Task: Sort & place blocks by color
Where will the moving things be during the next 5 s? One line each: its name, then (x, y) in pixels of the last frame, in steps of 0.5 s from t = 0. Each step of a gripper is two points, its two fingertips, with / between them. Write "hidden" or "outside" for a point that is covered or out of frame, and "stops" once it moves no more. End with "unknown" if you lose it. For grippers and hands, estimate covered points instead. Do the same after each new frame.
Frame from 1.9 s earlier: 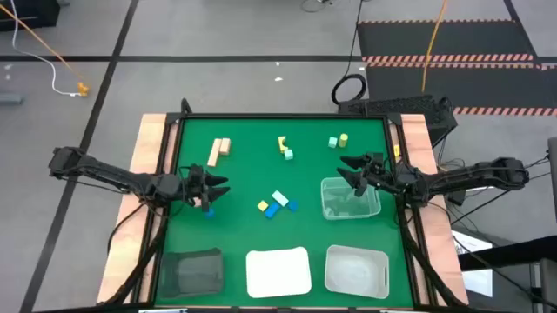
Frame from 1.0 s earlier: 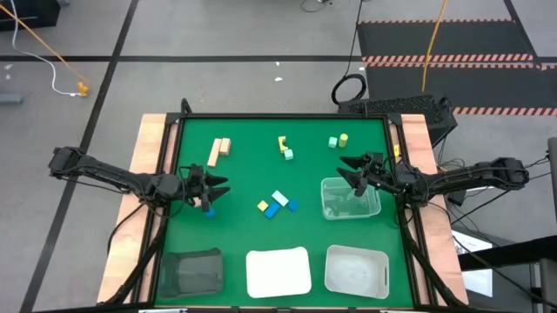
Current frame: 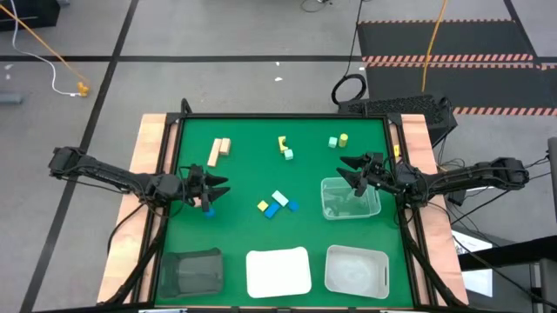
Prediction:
robot's left gripper: (229, 180)/(230, 189) (229, 180)/(230, 189) (229, 180)/(230, 189) (229, 180)/(230, 189) (227, 170)/(229, 177) (224, 162)/(225, 168) (224, 162)/(224, 166) (212, 147)/(207, 149) (205, 139)/(201, 139) (193, 116)/(191, 123) (225, 116)/(231, 119)
robot's right gripper: (337, 170)/(340, 160) (339, 168)/(341, 158) (349, 156)/(350, 147) (347, 156)/(348, 149) (345, 158)/(345, 152) (341, 165)/(340, 160) (341, 159)/(340, 152) (334, 140)/(340, 136) (336, 131)/(343, 128) (323, 128)/(334, 122) (330, 127)/(341, 125)

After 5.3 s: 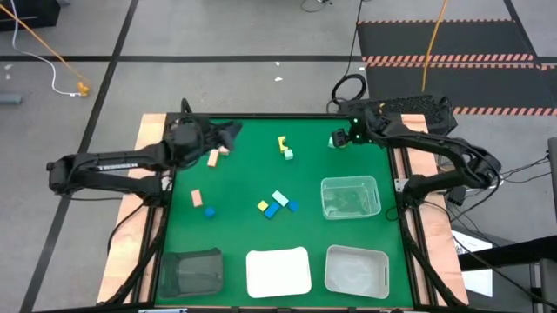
yellow cylinder block: (343, 140) hidden hidden hidden hidden (331, 210) (337, 234) (343, 258) (347, 266) (350, 262) (352, 260)
robot's left gripper: (237, 122)/(244, 124) (241, 124)/(248, 126) (241, 124)/(248, 126) (254, 132)/(254, 138) (256, 141)/(255, 148) (258, 146)/(256, 153) (258, 151)/(257, 157) (259, 158)/(258, 163) (258, 152)/(259, 159) (253, 137)/(257, 144) (250, 127)/(254, 133)
robot's right gripper: (335, 135)/(347, 133) (336, 137)/(348, 134) (339, 139)/(345, 138) (335, 134)/(340, 133) (322, 160)/(326, 158) (336, 228)/(339, 225) (360, 271)/(363, 267) (361, 278)/(363, 274) (329, 237)/(328, 237) (312, 149)/(313, 144) (327, 139)/(336, 135)

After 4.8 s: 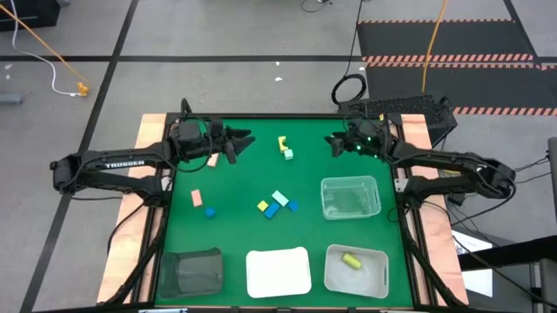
mint green cube: hidden hidden (332, 141) hidden hidden hidden (301, 150) (282, 161) (276, 164) stops
robot's left gripper: (251, 131)/(255, 137) (245, 120)/(250, 123) (244, 118)/(249, 121) (244, 118)/(249, 121) (245, 119)/(249, 122) (244, 126)/(249, 129) (254, 152)/(257, 154) (271, 162)/(270, 163) (279, 165)/(277, 165) stops
robot's right gripper: (325, 136)/(332, 133) (326, 141)/(335, 135) (326, 146)/(336, 139) (324, 143)/(332, 135) (325, 147)/(329, 143) (320, 140)/(325, 137) (293, 152)/(294, 147) (274, 164)/(274, 157) (272, 168)/(272, 160) (272, 169)/(272, 160) (274, 169)/(275, 155)

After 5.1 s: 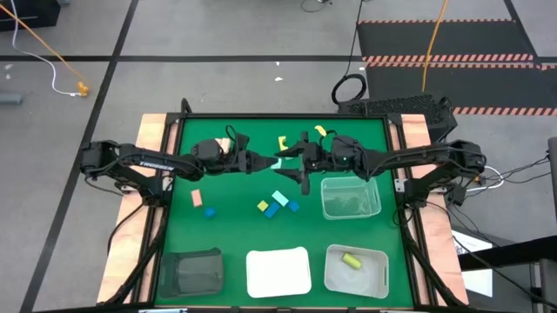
mint green cube: (276, 163) (274, 186) (272, 205) hidden hidden hidden (197, 278) stops
robot's left gripper: (278, 161)/(277, 161) (278, 160)/(277, 160) (271, 218)/(272, 216) (240, 280)/(245, 279) (183, 275)/(192, 275) (182, 266)/(192, 266) (192, 262)/(208, 262) (230, 227)/(241, 227) (240, 204)/(250, 207) (241, 198)/(250, 202) (241, 198)/(250, 202)
robot's right gripper: (275, 168)/(276, 154) (297, 168)/(297, 153) (315, 179)/(317, 168) (313, 185)/(315, 175) (309, 191)/(311, 182) (301, 206)/(302, 195) (291, 209)/(293, 196) (288, 203)/(294, 193) (289, 207)/(295, 197) stops

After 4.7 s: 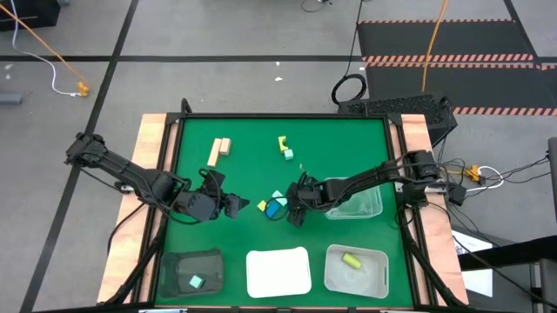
blue cube: hidden hidden (280, 192) (276, 194) (276, 197) (276, 202) (272, 230) hidden hidden hidden (275, 274)
robot's left gripper: (241, 198)/(250, 202) (241, 198)/(250, 202) (254, 198)/(263, 199) (275, 196)/(283, 195) (279, 195)/(282, 195) (279, 200)/(282, 200) (275, 230)/(277, 232) (283, 271)/(284, 274) (287, 269)/(289, 279) (282, 238)/(288, 247) (206, 192)/(216, 197)
robot's right gripper: (290, 208)/(295, 198) (292, 206)/(295, 201) (282, 199)/(283, 192) (272, 196)/(273, 189) (272, 202)/(272, 193) (277, 210)/(277, 199) (300, 213)/(299, 197) (301, 212)/(299, 197) (302, 213)/(301, 198) (303, 213)/(301, 197) (300, 208)/(299, 193)

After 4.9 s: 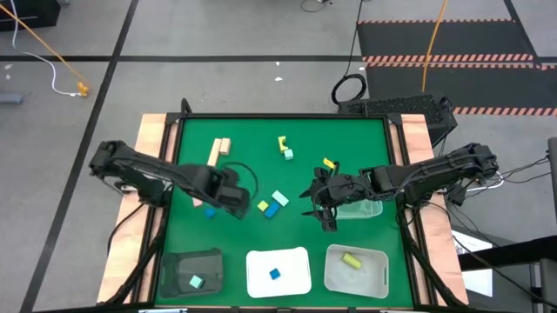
pink rectangular block: (197, 198) (197, 198) (197, 198) hidden hidden hidden hidden (273, 185) (271, 180) (268, 172) (269, 170)
robot's left gripper: (223, 196)/(232, 201) (190, 197)/(200, 196) (189, 202)/(198, 197) (192, 200)/(200, 195) (191, 199)/(197, 196) (213, 187)/(219, 185) (262, 180)/(266, 183) (273, 189)/(276, 193) (271, 176)/(275, 182) (267, 172)/(271, 178) (268, 172)/(272, 178)
robot's right gripper: (301, 211)/(300, 196) (296, 192)/(297, 177) (295, 186)/(296, 171) (295, 186)/(296, 172) (295, 186)/(297, 172) (295, 186)/(297, 172) (293, 189)/(298, 179) (289, 198)/(290, 186) (284, 178)/(288, 174) (283, 173)/(287, 170) (276, 167)/(280, 165)

